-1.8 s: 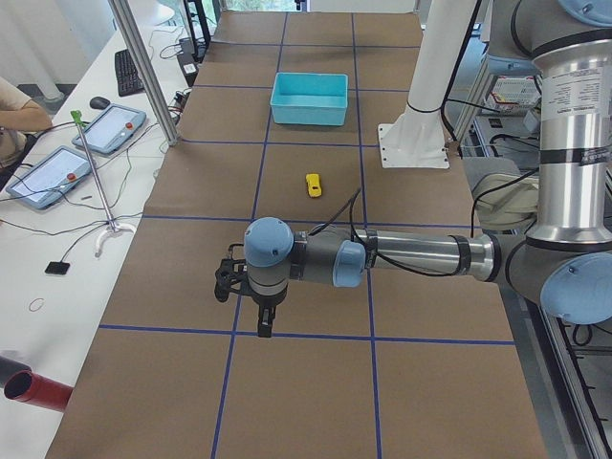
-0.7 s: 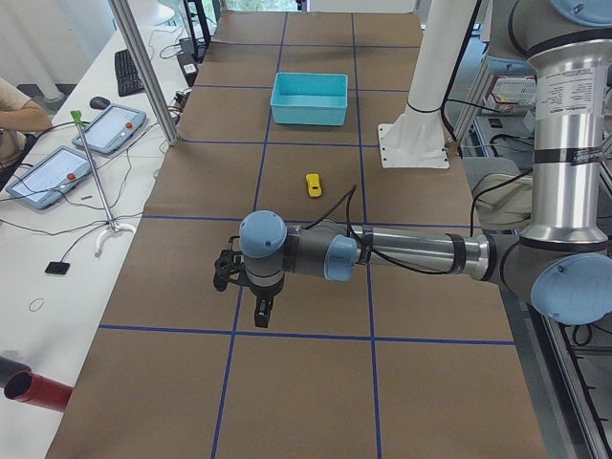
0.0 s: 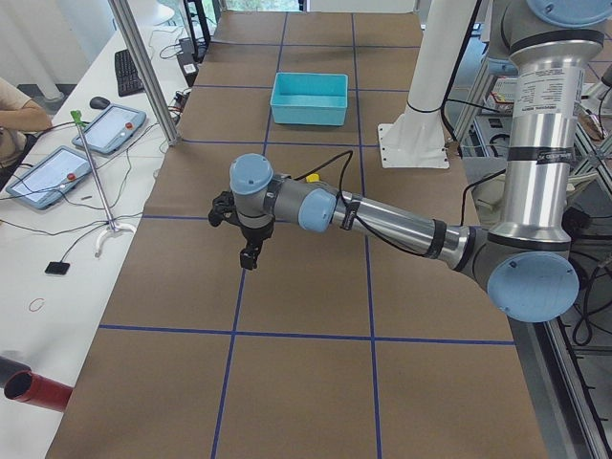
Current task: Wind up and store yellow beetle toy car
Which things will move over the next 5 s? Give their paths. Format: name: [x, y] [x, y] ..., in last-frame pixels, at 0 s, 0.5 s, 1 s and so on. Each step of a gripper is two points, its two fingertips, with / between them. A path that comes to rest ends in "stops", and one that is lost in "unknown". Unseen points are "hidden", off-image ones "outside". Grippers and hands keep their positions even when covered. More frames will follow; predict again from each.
robot's left gripper: [253, 265]/[267, 238] [257, 223]/[275, 203] [270, 196]/[292, 184] [284, 180]/[307, 174] [302, 169]/[326, 169] [307, 169]/[330, 171] [304, 172]/[326, 173] [301, 175]/[321, 174] [303, 178]/[325, 176] [302, 180]/[323, 178] [306, 181]/[320, 180]

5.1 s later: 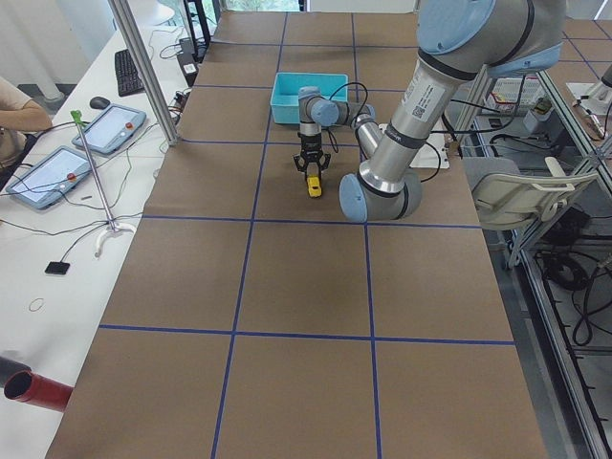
yellow beetle toy car: [314, 185] [299, 185] [286, 185] [281, 192] [277, 199] [274, 204] [274, 206] [274, 208] [274, 210] [274, 213] [274, 218]
robot's left gripper: [306, 181]/[319, 180] [299, 175]/[311, 175] [278, 180]/[291, 180] [276, 190]/[290, 189] [272, 194]/[285, 195] [269, 196]/[282, 197] [269, 198]/[282, 199] [269, 201]/[282, 202] [269, 201]/[282, 202] [269, 204]/[282, 204] [269, 210]/[282, 211]

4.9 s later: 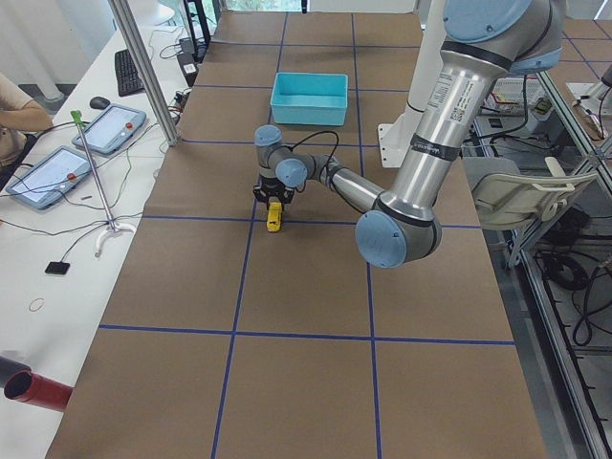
yellow beetle toy car: [274, 217] [274, 222] [275, 226] [276, 230] [277, 234] [278, 237] [279, 239] [281, 241] [282, 243] [283, 245] hidden
robot's left gripper: [269, 209]/[282, 210] [269, 215]/[282, 215] [270, 219]/[283, 220] [272, 223]/[285, 224] [272, 226]/[286, 227] [274, 229]/[287, 230] [275, 231]/[289, 232] [277, 233]/[290, 234] [278, 235]/[291, 237] stops

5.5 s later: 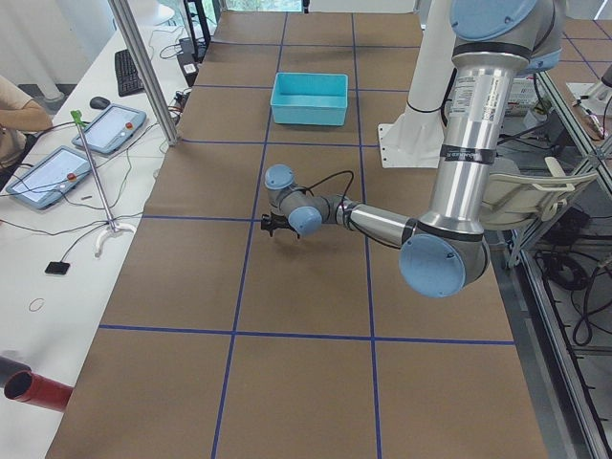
yellow beetle toy car: hidden [302, 153] [307, 134] stops
robot's left gripper: [273, 235]/[298, 237] [273, 234]/[297, 237] [271, 236]/[296, 237] [260, 239]/[285, 232] [253, 236]/[270, 217] [256, 261]/[266, 234] [267, 310]/[270, 277] [282, 335]/[281, 300] [284, 339]/[281, 304] stops
robot's right gripper: [309, 18]/[310, 10] [309, 18]/[310, 10] [307, 17]/[308, 9] [295, 11]/[296, 3] [281, 5]/outside [288, 24]/[279, 15] [318, 65]/[299, 60] [330, 88]/[308, 87] [325, 110]/[304, 108] [318, 124]/[298, 123] [313, 126]/[293, 125]

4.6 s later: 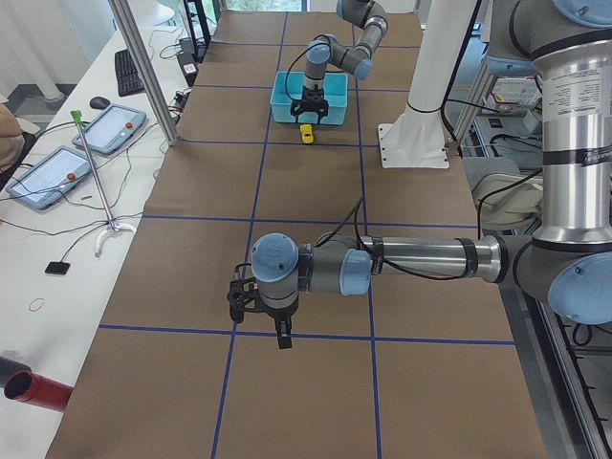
yellow beetle toy car: [307, 134] [307, 134] [306, 134] [305, 134] [304, 134] [304, 133] [303, 119] [301, 92] [301, 78] [303, 89] [305, 100]
robot's right gripper: [316, 125]/[296, 124] [311, 126]/[291, 125] [309, 130]/[289, 129] [312, 132]/[292, 131] [312, 132]/[292, 132] [311, 133]/[295, 133] [309, 129]/[298, 128] [305, 90]/[294, 89] [305, 79]/[296, 78] [307, 100]/[297, 100] [312, 103]/[298, 103]

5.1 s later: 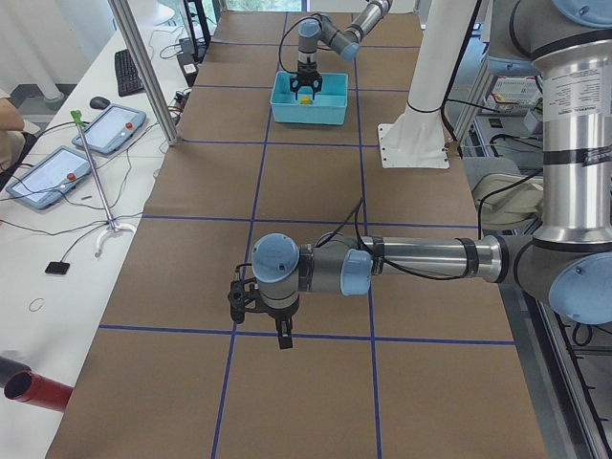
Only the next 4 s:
robot's right gripper: [312, 101]/[297, 101] [307, 64]/[288, 61] [283, 30]/[273, 22] [297, 23]/[294, 15] [299, 23]/[298, 15] [296, 20]/[296, 12] stops

